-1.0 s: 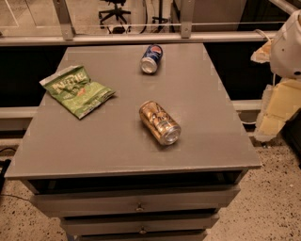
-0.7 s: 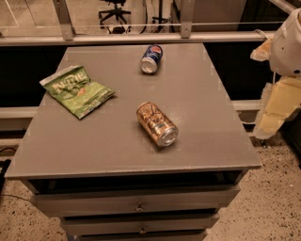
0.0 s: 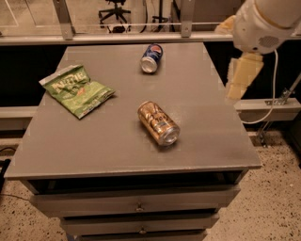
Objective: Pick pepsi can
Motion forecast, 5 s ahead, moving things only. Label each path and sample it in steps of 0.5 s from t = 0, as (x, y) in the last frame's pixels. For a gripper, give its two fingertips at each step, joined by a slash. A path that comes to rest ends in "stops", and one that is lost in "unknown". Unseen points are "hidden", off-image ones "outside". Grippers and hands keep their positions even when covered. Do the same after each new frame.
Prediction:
robot gripper with yellow fingers: (215, 31)/(230, 104) (202, 30)/(222, 96) (188, 28)/(214, 89) (173, 31)/(206, 82) (160, 35)/(197, 79) (148, 38)/(187, 79) (140, 40)/(182, 75) (134, 43)/(180, 71) (132, 45)/(180, 68) (131, 46)/(178, 68) (140, 56)/(166, 70)

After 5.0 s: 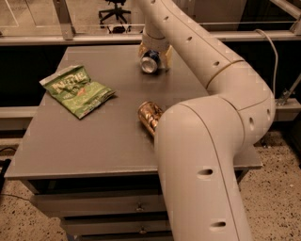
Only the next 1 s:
blue Pepsi can: (151, 59) (153, 57) (152, 51)
robot gripper with yellow fingers: (140, 56)/(166, 70) (143, 55)/(162, 67) (142, 47)/(160, 63)

